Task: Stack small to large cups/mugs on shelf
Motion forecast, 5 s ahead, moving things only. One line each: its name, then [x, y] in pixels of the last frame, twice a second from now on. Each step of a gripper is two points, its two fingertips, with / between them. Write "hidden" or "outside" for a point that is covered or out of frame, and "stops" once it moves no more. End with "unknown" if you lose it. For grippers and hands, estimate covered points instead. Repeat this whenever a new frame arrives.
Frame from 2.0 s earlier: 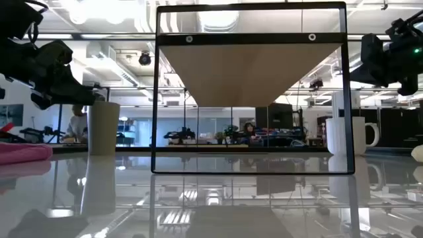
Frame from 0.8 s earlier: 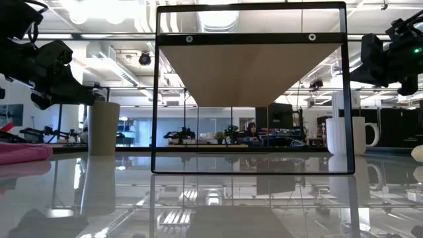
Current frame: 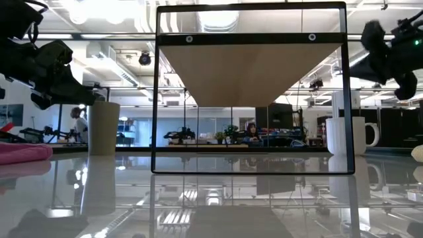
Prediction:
robot's right gripper: [345, 74]/[345, 74] [345, 32]/[345, 32] outside outside outside outside/[358, 1] outside outside outside [264, 4]/[270, 7] [315, 20]/[323, 22]

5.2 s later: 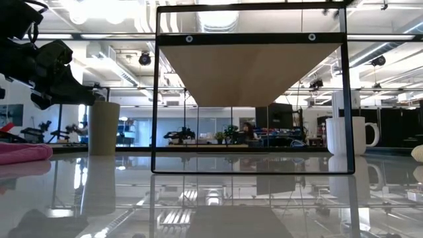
white ribbed mug: [350, 136] [350, 136] [350, 136] [350, 136] [350, 136] [350, 132] [339, 105] [307, 57] [260, 38] hidden hidden
robot's right gripper: [321, 21]/[330, 24] [362, 59]/[373, 61] [355, 94]/[368, 96] [354, 117]/[374, 118] [347, 128]/[367, 131] [358, 136]/[364, 136] [353, 103]/[354, 103] [311, 52]/[312, 52] [266, 44]/[266, 44] [242, 59]/[242, 59] [237, 56]/[237, 56]

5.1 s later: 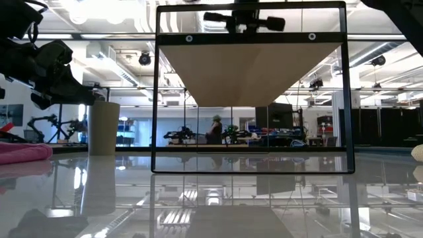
robot's left gripper: [91, 104]/[93, 102] [91, 104]/[93, 102] [107, 78]/[109, 74] [128, 18]/[127, 13] [176, 36]/[176, 32] [198, 48]/[198, 45] [209, 62]/[209, 59] [208, 67]/[208, 64] [203, 67]/[202, 64] [198, 67]/[198, 64] [201, 63]/[201, 61]
robot's right gripper: [237, 59]/[238, 59] [242, 61]/[243, 61] [242, 60]/[242, 61] [242, 60]/[242, 60] [242, 56]/[243, 57] [243, 54]/[243, 54] [241, 54]/[246, 55] [239, 59]/[249, 60] [239, 51]/[249, 53] [244, 48]/[249, 49] [253, 63]/[253, 64]

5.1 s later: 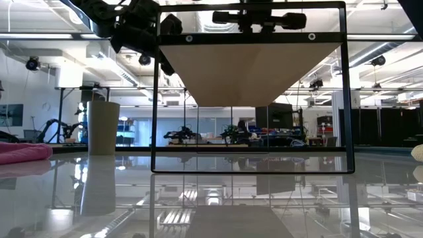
robot's left gripper: [201, 63]/[201, 60] [202, 62]/[202, 59] [168, 56]/[167, 53] [103, 48]/[99, 43] [24, 3]/outside outside outside outside outside outside outside
robot's right gripper: [252, 63]/[252, 63] [236, 58]/[237, 58] [238, 28]/[241, 29] outside/[200, 11] outside outside outside outside outside outside outside

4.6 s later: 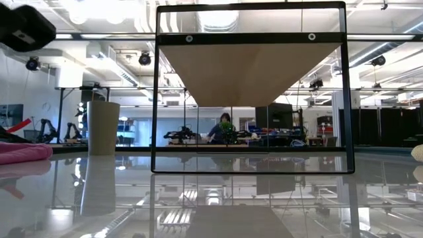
robot's left gripper: outside outside outside outside [34, 49]/outside outside outside outside outside outside outside

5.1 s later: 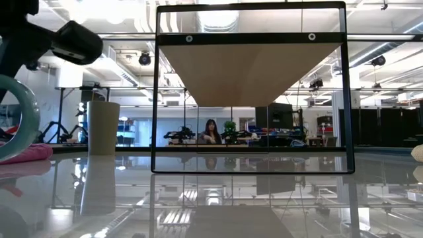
large teal mug: [15, 119] [15, 119] [15, 119] [15, 119] [16, 114] [29, 72] [85, 19] [185, 18] [220, 31] [221, 50] [223, 45]
robot's left gripper: outside [26, 71]/outside outside outside outside outside outside [183, 13]/[183, 13] [213, 41]/[213, 41] [217, 45]/[217, 44] [223, 41]/[223, 40]
robot's right gripper: outside outside outside outside outside outside outside outside outside outside/[286, 1] outside

